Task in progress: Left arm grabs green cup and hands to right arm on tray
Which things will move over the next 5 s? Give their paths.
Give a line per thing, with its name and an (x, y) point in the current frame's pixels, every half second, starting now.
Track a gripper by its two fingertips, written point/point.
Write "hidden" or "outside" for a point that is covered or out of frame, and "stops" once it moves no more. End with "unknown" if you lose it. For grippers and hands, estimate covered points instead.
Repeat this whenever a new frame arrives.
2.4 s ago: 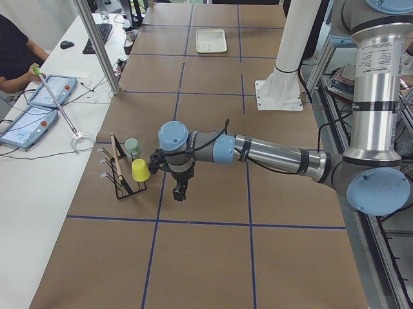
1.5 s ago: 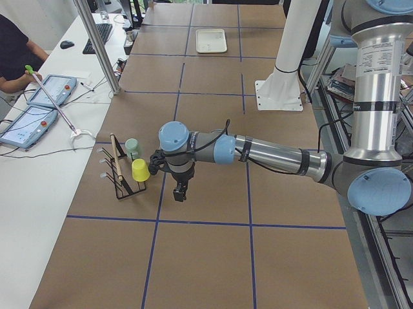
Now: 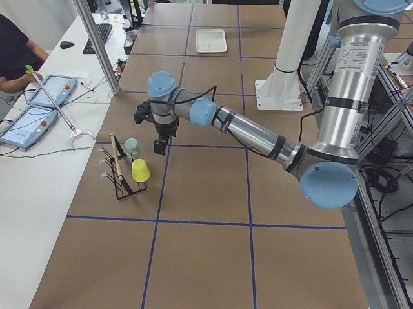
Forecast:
pale green cup: (133, 148) (133, 148) (133, 148) (133, 148) (133, 148) (133, 148) (133, 148) (132, 148) (129, 146) (127, 140) (136, 130)
robot's left gripper: (163, 154)/(173, 137) (143, 141)/(154, 126) (128, 143)/(138, 129) (131, 145)/(139, 131) (126, 148)/(135, 135) (126, 151)/(134, 138) (129, 151)/(137, 138) (129, 151)/(137, 139) (125, 149)/(132, 139) (124, 143)/(130, 133) (129, 135)/(136, 124)

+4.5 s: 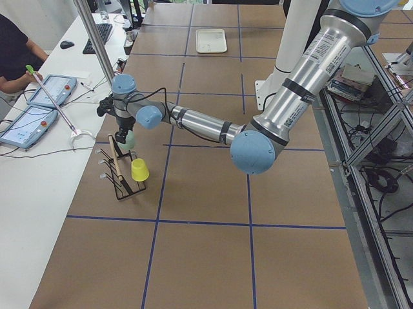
pale green cup: (127, 140) (135, 130) (150, 114) (164, 97) hidden hidden hidden hidden hidden hidden (213, 43)
robot's left gripper: (124, 143)/(130, 133) (129, 135)/(136, 124) (141, 119)/(147, 108) (161, 101)/(163, 89) (179, 89)/(179, 77) (185, 87)/(185, 75) (186, 84)/(185, 72) (190, 77)/(188, 65) (199, 67)/(197, 54) (208, 59)/(206, 47) (216, 52)/(212, 41)
robot's right gripper: outside outside outside outside outside outside (190, 9)/(189, 9) (196, 18)/(197, 22) (207, 21)/(208, 29) (219, 18)/(220, 31) (223, 13)/(225, 29)

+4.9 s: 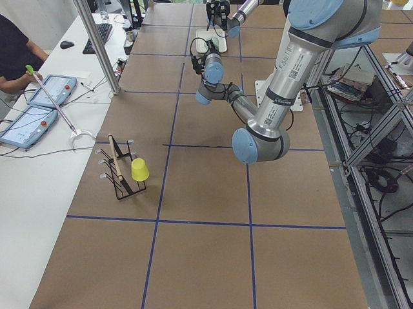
pale green cup: (212, 43) (217, 40) (221, 37) (225, 34) (227, 34) (228, 33) (229, 33) (230, 33) (224, 30) (218, 27) (213, 25)
robot's left gripper: (215, 54)/(211, 42) (222, 47)/(218, 36) (227, 44)/(222, 33) (229, 44)/(224, 33) (231, 43)/(226, 33) (231, 43)/(226, 32) (232, 43)/(227, 32) (231, 44)/(225, 31) (232, 46)/(225, 31) (229, 47)/(222, 32) (216, 53)/(209, 38)
robot's right gripper: (223, 13)/(224, 29) (225, 14)/(227, 31) (226, 15)/(228, 32) (225, 14)/(227, 32) (226, 16)/(228, 32) (228, 21)/(229, 31) (229, 26)/(229, 28) (229, 27)/(229, 28) (229, 26)/(230, 27) (225, 22)/(225, 23) (208, 17)/(208, 17)

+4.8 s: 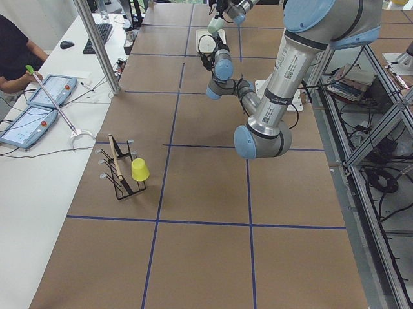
pale green cup: (215, 25) (210, 25) (206, 24) (206, 27) (208, 31) (210, 34) stops
robot's left gripper: (224, 49)/(217, 34) (205, 61)/(199, 45) (188, 81)/(184, 63) (179, 97)/(177, 81) (180, 102)/(179, 86) (180, 101)/(179, 85) (181, 100)/(180, 84) (181, 100)/(180, 84) (182, 115)/(185, 101) (177, 142)/(187, 128) (183, 164)/(194, 148)
robot's right gripper: (216, 19)/(216, 20) (202, 14)/(203, 14) (204, 19)/(204, 19) (209, 26)/(209, 26) (211, 28)/(211, 27) (210, 33)/(210, 32) (211, 35)/(211, 34) (210, 34)/(208, 30) (203, 15)/(203, 9) outside outside

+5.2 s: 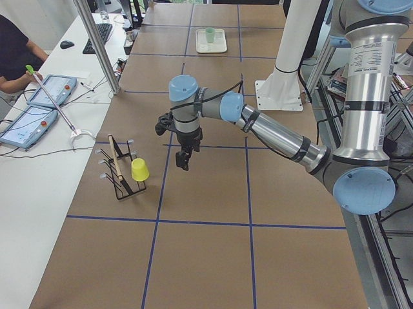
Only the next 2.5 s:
robot's left gripper: (186, 169)/(196, 152) (190, 171)/(199, 152) (197, 179)/(205, 159) (196, 190)/(204, 169) (198, 197)/(203, 175) (198, 198)/(202, 176)

